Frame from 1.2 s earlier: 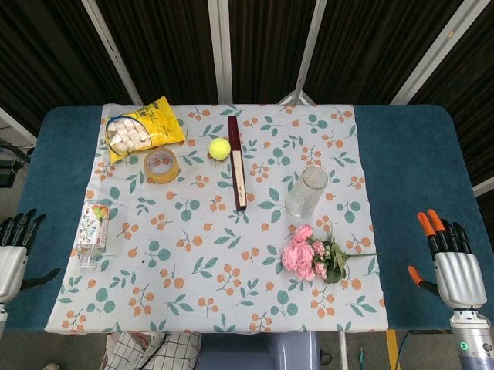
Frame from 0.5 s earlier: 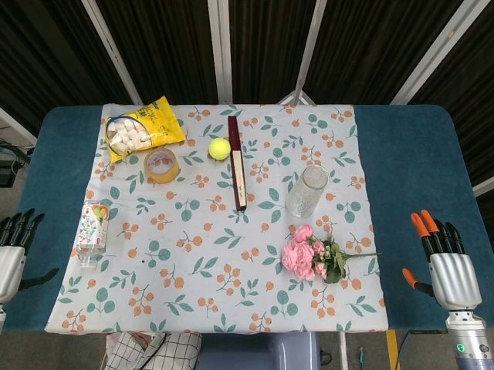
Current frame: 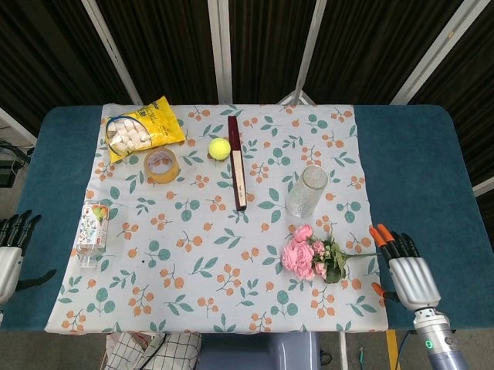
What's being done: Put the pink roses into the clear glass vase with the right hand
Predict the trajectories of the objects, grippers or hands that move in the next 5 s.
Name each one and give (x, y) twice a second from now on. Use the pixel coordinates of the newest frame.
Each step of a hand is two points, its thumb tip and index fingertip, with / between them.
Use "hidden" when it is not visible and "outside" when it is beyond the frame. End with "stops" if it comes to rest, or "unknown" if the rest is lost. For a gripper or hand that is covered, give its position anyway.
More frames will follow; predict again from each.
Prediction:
pink rose bouquet: (318, 255) (318, 255) (316, 257) (319, 253) (350, 222) (418, 152) (408, 124) (381, 115) (364, 119) (353, 138) (344, 153)
left robot hand: (55, 271)/(40, 216) (55, 273)/(42, 218) (56, 273)/(43, 218) (57, 273)/(44, 218) (57, 273)/(43, 218) (59, 273)/(46, 218) (61, 274)/(49, 219) (60, 275)/(49, 220) (61, 276)/(52, 221) stops
right robot hand: (374, 284)/(370, 228) (341, 281)/(335, 229) (329, 275)/(322, 238) (327, 264)/(321, 241) (348, 230)/(350, 212) (392, 163)/(402, 158) (383, 127)/(392, 129) (356, 117)/(366, 120) (341, 122)/(351, 125) (333, 140)/(342, 143) (326, 155)/(335, 155)

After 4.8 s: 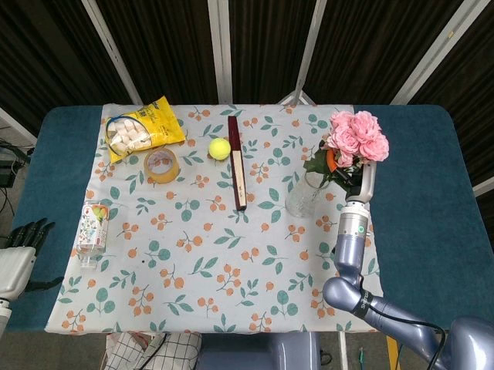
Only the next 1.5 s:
pink rose bouquet: (348, 150) (337, 157) (331, 156) (330, 158)
right robot hand: (330, 151)/(339, 152) (320, 160)/(330, 160) (307, 172)/(328, 158) (299, 185)/(335, 160)

